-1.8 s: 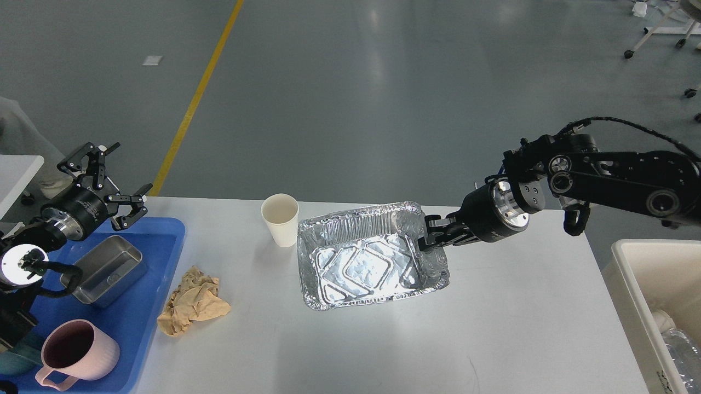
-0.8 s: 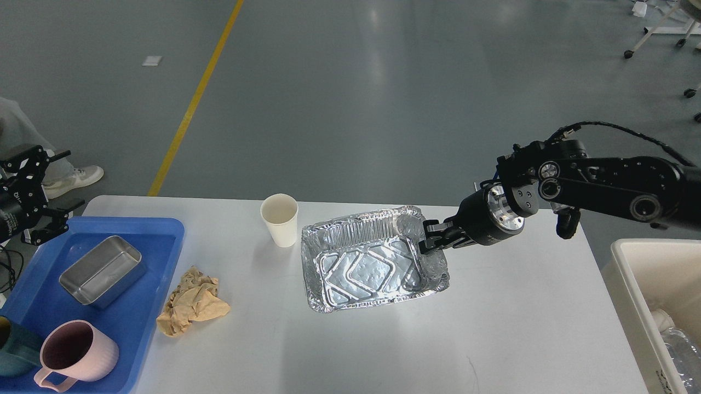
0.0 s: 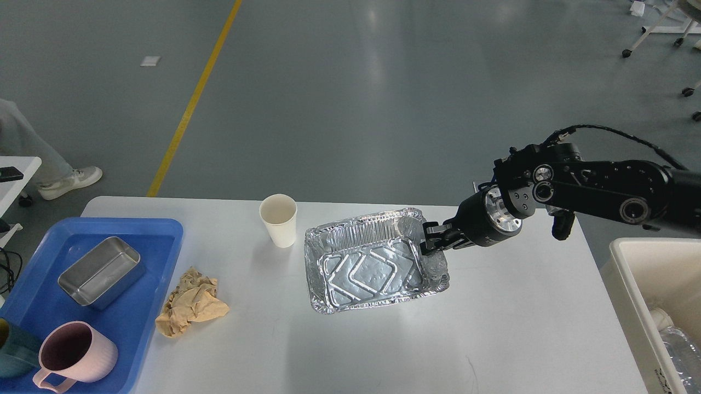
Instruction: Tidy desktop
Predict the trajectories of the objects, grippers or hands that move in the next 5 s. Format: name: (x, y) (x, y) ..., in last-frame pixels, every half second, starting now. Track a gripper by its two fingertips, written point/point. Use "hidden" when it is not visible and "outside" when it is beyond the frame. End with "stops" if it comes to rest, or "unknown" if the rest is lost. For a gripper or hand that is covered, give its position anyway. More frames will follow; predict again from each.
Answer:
aluminium foil tray: (376, 260) (377, 259) (379, 258) (381, 255) (384, 258) (388, 259) stops
white paper cup: (280, 220) (280, 220) (280, 220) (280, 220) (280, 220) (280, 220) (280, 223) (286, 224) (305, 222) stops
robot's left gripper: (23, 174)/(10, 221) outside (13, 150)/outside (162, 166)/(136, 196) (247, 196)/(217, 217) (261, 205)/(238, 218) (262, 217)/(252, 223) (265, 215)/(261, 217) (278, 207)/(273, 209) (281, 192)/(260, 204) (277, 180)/(252, 196)
robot's right gripper: (419, 249)/(419, 249) (419, 247)/(419, 247) (421, 247)/(421, 247) (424, 244)/(424, 244) (427, 247)/(427, 247) (429, 248)/(429, 248) stops

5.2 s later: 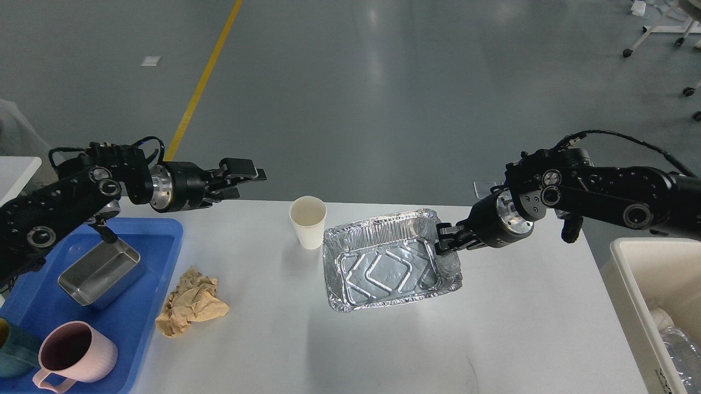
white paper cup: (308, 222) (308, 222) (308, 222) (308, 222) (308, 222) (308, 222) (309, 222) (306, 224) (304, 227) (287, 194) (296, 146)
robot's left gripper: (241, 166)/(216, 184) (97, 114)/(74, 142) outside (25, 78)/(2, 112) (213, 135)/(188, 156) (273, 185)/(245, 194) (304, 208)/(278, 213) (293, 218)/(284, 220) (289, 220)/(287, 220) (263, 185)/(262, 185) (277, 136)/(276, 137)
robot's right gripper: (434, 249)/(434, 249) (433, 249)/(433, 249) (431, 252)/(431, 252) (430, 251)/(430, 251) (433, 250)/(433, 250) (438, 255)/(438, 255) (440, 255)/(440, 255) stops

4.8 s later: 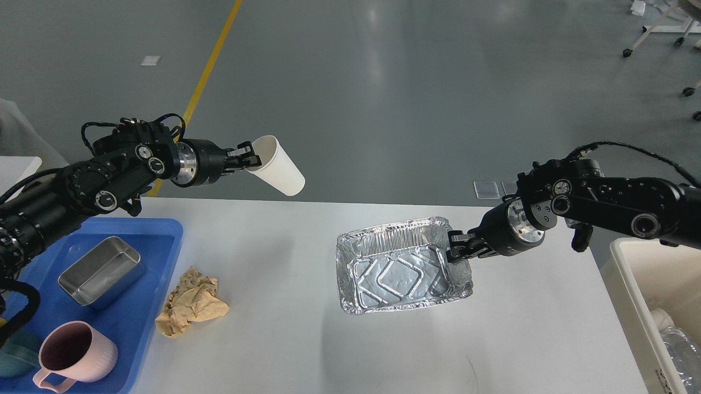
aluminium foil tray: (403, 266) (402, 265) (405, 263) (408, 259) (406, 257) (401, 259) (401, 255) (401, 252) (403, 251) (405, 248) (403, 253)
white paper cup: (275, 165) (319, 125) (396, 164) (417, 189) (417, 213) (427, 223) (426, 225) (425, 226) (425, 223) (423, 223) (415, 231)
robot's left gripper: (259, 152)/(257, 153) (311, 107)/(310, 107) (409, 136)/(408, 136) (408, 168)/(406, 167) (408, 198)/(406, 198) (420, 200)/(415, 199) (431, 201)/(412, 198) (441, 197)/(409, 193) (393, 144)/(361, 150) (291, 167)/(267, 183) (208, 189)/(184, 208)
robot's right gripper: (445, 257)/(445, 257) (444, 257)/(444, 257) (444, 255)/(444, 255) (451, 250)/(451, 250) (446, 250)/(446, 250) (440, 249)/(440, 249) (441, 249)/(441, 249) (443, 244)/(443, 244) (445, 242)/(445, 242) (448, 241)/(448, 241) (444, 247)/(444, 247)

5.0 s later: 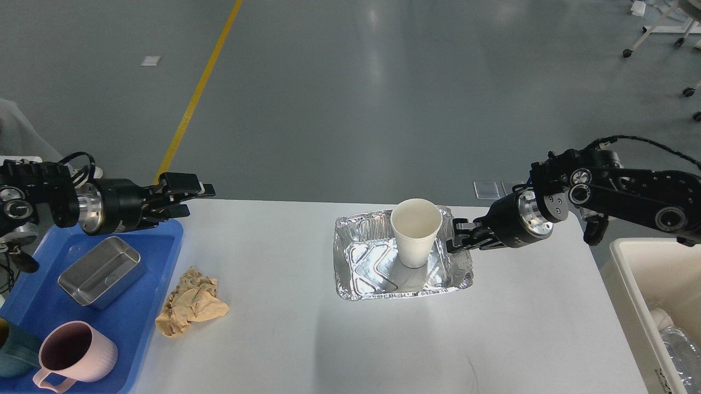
aluminium foil tray: (403, 253) (401, 261) (392, 266) (383, 268) (386, 269) (388, 269) (392, 274) stops
white paper cup: (415, 231) (413, 241) (402, 246) (393, 248) (395, 249) (397, 249) stops
crumpled brown paper: (192, 303) (192, 303) (192, 303) (192, 303) (192, 303) (192, 303) (192, 303) (192, 303) (193, 309) (187, 287) (167, 188)
robot's left gripper: (212, 189)/(188, 208) (106, 191)/(71, 210) (22, 160)/outside (4, 151)/outside (105, 191)/(65, 205) (164, 256)/(128, 265) (189, 269)/(155, 278) (197, 286)/(168, 291) (183, 302)/(183, 302) (182, 278)/(182, 278) (159, 176)/(158, 177)
robot's right gripper: (444, 247)/(444, 247) (442, 255)/(442, 255) (432, 258)/(432, 258) (425, 259)/(425, 259) (430, 260)/(430, 260) (431, 262)/(431, 262) (433, 263)/(433, 263) stops

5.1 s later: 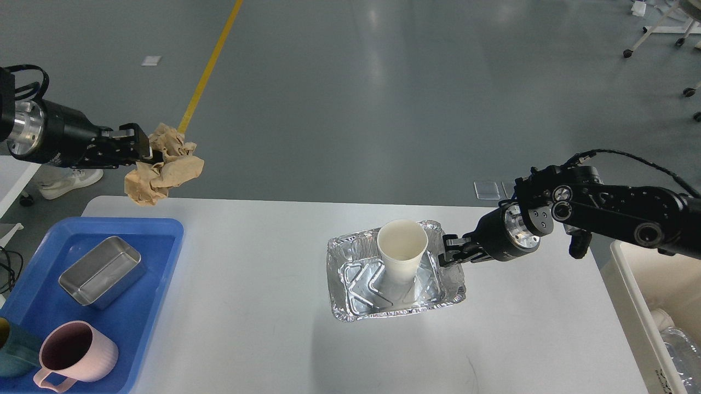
aluminium foil tray: (395, 270) (392, 258) (387, 241) (385, 235) (384, 230) (387, 238) (416, 226) (484, 220) (575, 225) (666, 230) (700, 262)
white paper cup: (402, 251) (400, 238) (397, 223) (402, 216) (411, 213) (413, 219) (443, 212) (509, 214) (598, 224) (686, 233) hidden
crumpled brown paper: (163, 166) (254, 167) (318, 194) (346, 215) (363, 225) (367, 243) (392, 231) (459, 220) (552, 221) (646, 221) hidden
robot's left gripper: (160, 154)/(160, 154) (252, 149)/(251, 149) (325, 187)/(324, 187) (346, 210)/(345, 210) (373, 215)/(353, 215) (377, 206)/(342, 210) (369, 112)/(336, 137) (316, 61)/(302, 101) (261, 53)/(267, 98) (249, 50)/(261, 96) (234, 47)/(252, 92)
robot's right gripper: (437, 260)/(437, 260) (435, 252)/(435, 252) (430, 240)/(430, 240) (429, 232)/(429, 232) (429, 228)/(429, 228) (431, 229)/(431, 229) (460, 222)/(460, 222) (536, 226)/(536, 226) (661, 232)/(661, 232) outside outside

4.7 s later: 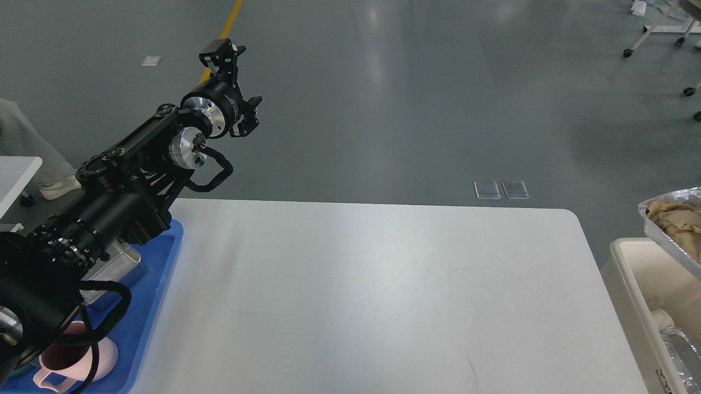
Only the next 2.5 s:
aluminium foil tray: (700, 241) (700, 278) (700, 315) hidden hidden hidden
robot's left gripper: (242, 51)/(257, 96) (227, 43)/(250, 87) (222, 47)/(248, 90) (223, 46)/(249, 89) (228, 36)/(259, 78) (212, 65)/(245, 103)
robot's right gripper: outside outside outside outside outside/(691, 220) (586, 117)/(553, 153)

